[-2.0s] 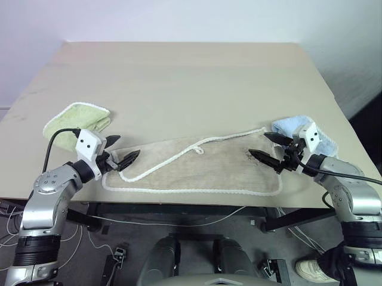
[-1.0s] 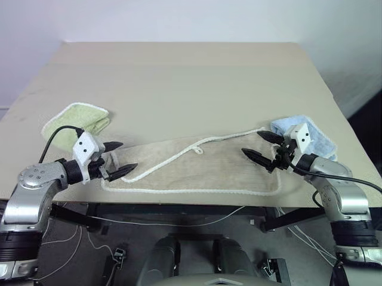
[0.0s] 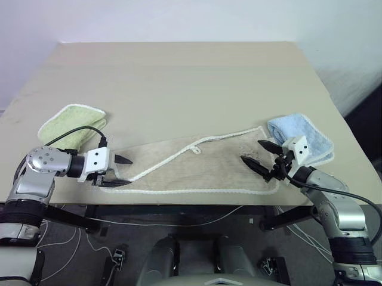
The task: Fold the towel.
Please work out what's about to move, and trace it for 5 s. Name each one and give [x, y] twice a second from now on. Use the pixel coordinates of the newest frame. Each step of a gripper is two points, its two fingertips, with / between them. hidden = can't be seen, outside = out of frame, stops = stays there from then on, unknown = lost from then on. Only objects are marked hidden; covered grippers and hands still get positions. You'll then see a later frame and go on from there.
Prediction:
beige towel: [198, 165] [198, 165] [198, 165] [198, 165] [198, 165] [197, 165] [197, 164] [196, 164] [195, 164] [195, 164] [187, 132]
left gripper: [133, 163]/[133, 182] [133, 167]/[132, 181] [131, 166]/[130, 182] [130, 174]/[130, 181] [126, 176]/[125, 182] [123, 168]/[123, 172] [118, 160]/[118, 163] [117, 164]/[117, 167] [116, 167]/[116, 170] [115, 166]/[115, 169] [99, 127]/[99, 130]
right gripper: [257, 141]/[241, 156] [257, 140]/[240, 155] [257, 139]/[239, 154] [257, 139]/[239, 154] [257, 139]/[239, 154] [257, 137]/[240, 152] [258, 129]/[243, 148] [256, 120]/[247, 140] [254, 118]/[251, 133] [253, 125]/[254, 127] [264, 100]/[264, 103]

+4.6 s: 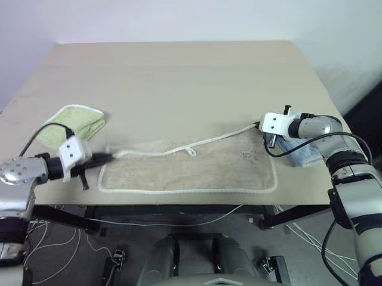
beige towel: [195, 163] [185, 124] [176, 97] [178, 116] [180, 136] [181, 147] stops
left gripper: [114, 155]/[114, 159] [95, 120]/[96, 123] [82, 95]/[83, 97] [89, 111]/[90, 114] [97, 128]/[98, 131] [102, 136]/[105, 140] [97, 132]/[109, 145] [82, 110]/[104, 127] [136, 138]/[147, 161] [153, 146]/[162, 169] [155, 146]/[165, 170]
right gripper: [254, 123]/[254, 126] [267, 95]/[267, 98] [276, 76]/[276, 79] [269, 95]/[268, 99] [262, 115]/[261, 120] [257, 125]/[255, 132] [258, 121]/[253, 139] [278, 113]/[262, 133] [249, 159]/[252, 165] [249, 151]/[253, 161] [252, 147]/[255, 158]

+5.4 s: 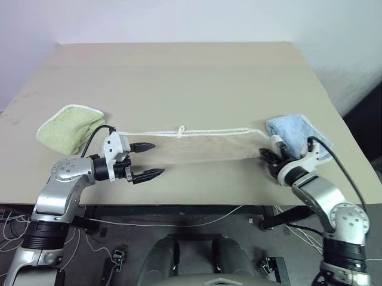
beige towel: [187, 147] [198, 147] [177, 148] [176, 148] [176, 148] [176, 148] [176, 148] [176, 148] [177, 148] [181, 148] [174, 145]
left gripper: [156, 145]/[165, 169] [157, 144]/[167, 168] [161, 145]/[173, 168] [160, 149]/[173, 171] [160, 149]/[173, 170] [152, 152]/[168, 171] [144, 155]/[163, 171] [133, 159]/[151, 169] [133, 156]/[132, 164] [132, 148]/[132, 154] [125, 146]/[126, 150]
right gripper: [260, 149]/[261, 155] [260, 133]/[263, 137] [200, 151]/[200, 154] [198, 153]/[196, 158] [202, 132]/[193, 147] [198, 136]/[191, 147] [193, 140]/[190, 147] [193, 135]/[192, 140] [207, 111]/[204, 115] [210, 116]/[208, 121] [218, 120]/[216, 125]

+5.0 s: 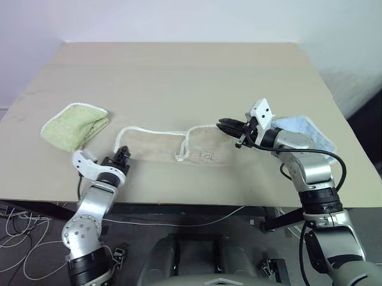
beige towel: [174, 145] [156, 139] [173, 142] [179, 144] [179, 145] [178, 146] [177, 146] [176, 147] [170, 147] [170, 148] [193, 129]
left gripper: [125, 146]/[126, 150] [108, 116]/[110, 119] [170, 143]/[172, 145] [193, 148]/[202, 158] [165, 127]/[179, 135] [167, 137]/[173, 142] [149, 132]/[155, 135] [131, 133]/[137, 136] [133, 141]/[138, 144] [135, 141]/[140, 144] [140, 139]/[146, 143]
right gripper: [218, 120]/[216, 125] [226, 121]/[224, 125] [231, 122]/[229, 126] [234, 122]/[231, 125] [213, 118]/[212, 121] [189, 142]/[188, 145] [206, 139]/[201, 143] [202, 146]/[207, 150] [185, 148]/[191, 153] [181, 150]/[184, 152] [204, 127]/[207, 130]

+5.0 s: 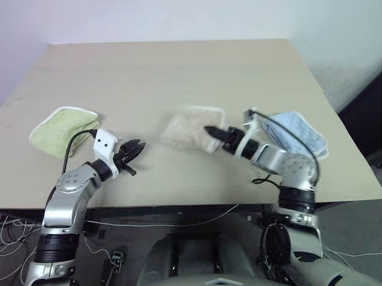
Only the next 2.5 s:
beige towel: [193, 129] [258, 128] [299, 128] stops
left gripper: [140, 139]/[146, 143] [155, 139]/[160, 143] [165, 140]/[170, 143] [167, 141]/[171, 145] [162, 133]/[167, 136] [146, 133]/[151, 136]
right gripper: [204, 127]/[207, 130] [267, 135]/[270, 140] [311, 136]/[314, 149] [331, 125]/[335, 142] [282, 108]/[257, 116] [229, 124]/[209, 138]

